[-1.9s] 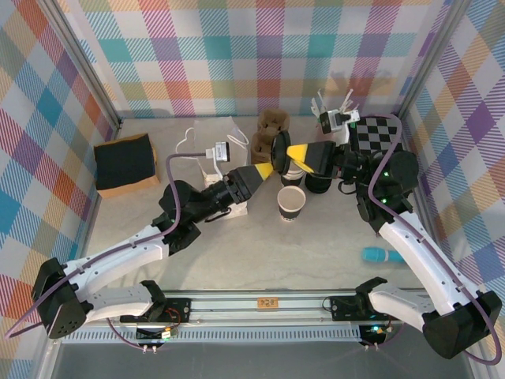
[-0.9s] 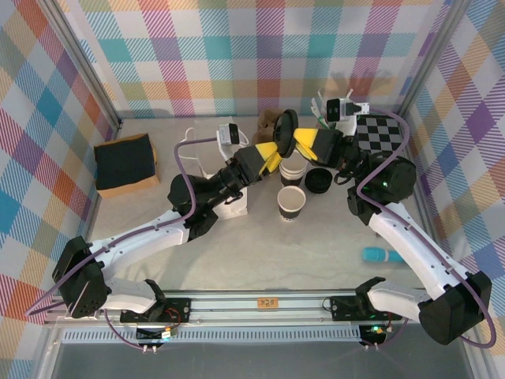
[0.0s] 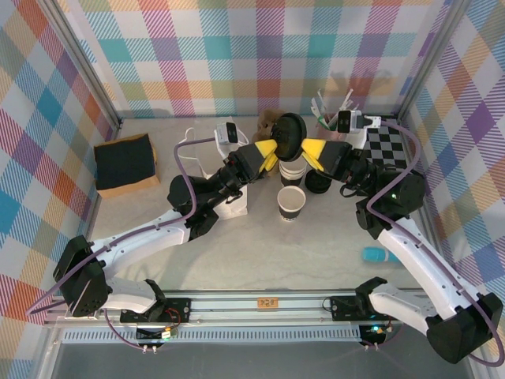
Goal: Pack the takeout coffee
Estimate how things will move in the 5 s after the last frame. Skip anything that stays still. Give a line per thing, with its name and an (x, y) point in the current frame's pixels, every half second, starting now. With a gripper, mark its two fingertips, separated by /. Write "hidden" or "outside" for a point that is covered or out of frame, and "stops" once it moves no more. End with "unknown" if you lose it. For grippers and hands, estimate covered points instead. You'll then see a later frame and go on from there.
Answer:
black cup lid: (289, 137) (290, 137) (290, 138) (290, 139) (293, 146) (298, 155) (301, 163) (304, 169) (305, 174) (303, 180) (302, 182)
robot's left gripper: (281, 143)/(276, 143) (278, 142)/(274, 141) (280, 144)/(277, 143) (276, 145)/(274, 144) (278, 149)/(277, 148) (283, 157)/(282, 156) (290, 168)/(291, 166) (294, 173)/(295, 172) (294, 177)/(296, 175) (292, 184)/(296, 181) (290, 188)/(296, 184)
robot's right gripper: (304, 143)/(301, 143) (304, 149)/(300, 148) (299, 152)/(295, 151) (299, 153)/(297, 153) (304, 153)/(302, 153) (307, 157)/(309, 159) (310, 166)/(315, 170) (312, 174)/(316, 178) (312, 178)/(316, 182) (310, 184)/(313, 188) (308, 185)/(311, 189)

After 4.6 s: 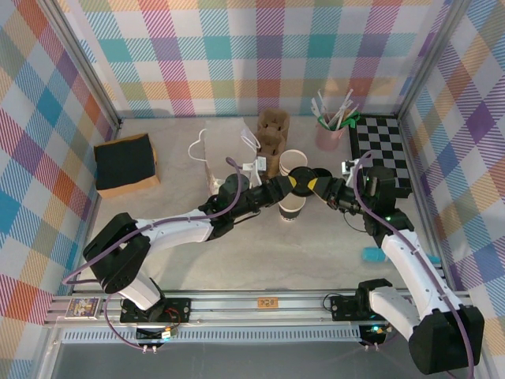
black cup lid: (302, 181) (301, 182) (300, 187) (298, 191) (296, 195) (295, 196) stops
robot's left gripper: (292, 185)/(296, 182) (288, 188)/(296, 184) (279, 190)/(293, 186) (276, 193)/(293, 190) stops
robot's right gripper: (309, 185)/(312, 188) (308, 185)/(311, 188) (309, 184)/(312, 188) (305, 191)/(307, 194) (304, 194)/(306, 198) (303, 197)/(306, 201) (304, 199)/(308, 204) (304, 197)/(309, 203) (304, 198)/(309, 204) (300, 197)/(306, 202) (299, 195)/(306, 201)

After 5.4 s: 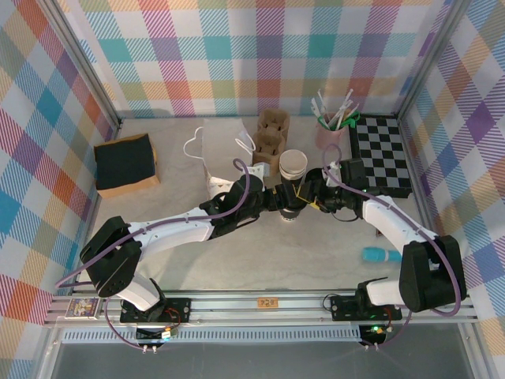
robot's left gripper: (275, 193)/(293, 190) (274, 193)/(292, 191) (273, 194)/(292, 191) (277, 190)/(294, 189) (273, 196)/(288, 195) (271, 199)/(282, 198) (270, 197)/(280, 196) (266, 195)/(275, 193) stops
robot's right gripper: (297, 195)/(306, 201) (294, 193)/(305, 199) (293, 195)/(307, 202) (298, 191)/(311, 197) (307, 192)/(317, 196) (306, 197)/(315, 200) (305, 197)/(313, 201) stops

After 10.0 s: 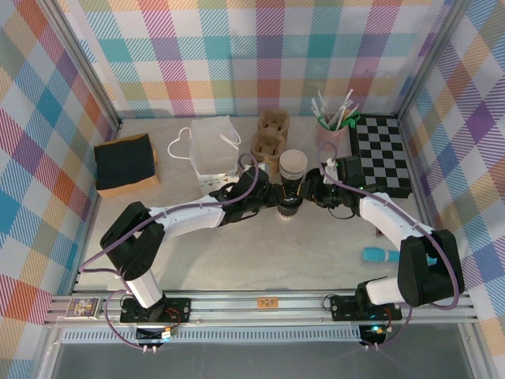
robot's left gripper: (274, 195)/(282, 193) (273, 195)/(282, 193) (267, 197)/(284, 194) (265, 182)/(292, 180) (240, 165)/(266, 166) (191, 185)/(219, 185) (179, 188)/(205, 184) (178, 183)/(202, 176) (186, 172)/(204, 166) stops
robot's right gripper: (298, 193)/(304, 196) (297, 195)/(305, 200) (297, 195)/(310, 202) (305, 175)/(320, 180) (290, 150)/(304, 148) (256, 137)/(266, 130) (254, 145)/(263, 138) (253, 151)/(262, 145) (252, 154)/(262, 148) (252, 155)/(261, 149) (254, 154)/(259, 150)

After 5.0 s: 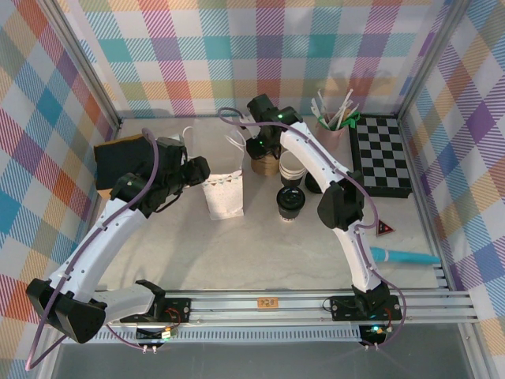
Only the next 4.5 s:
robot's left gripper: (186, 171)/(202, 166) (186, 172)/(203, 166) (186, 172)/(203, 166) (186, 171)/(202, 166) (186, 171)/(202, 166) (184, 170)/(201, 165) (182, 169)/(200, 163) (178, 166)/(199, 159) (168, 168)/(189, 159) (163, 174)/(185, 165)
robot's right gripper: (254, 154)/(259, 150) (253, 154)/(260, 149) (255, 153)/(259, 151) (255, 151)/(257, 150) (257, 139)/(259, 138) (259, 132)/(261, 131) (259, 132)/(261, 130) (246, 142)/(248, 139) (220, 156)/(221, 153) (202, 159)/(203, 156)

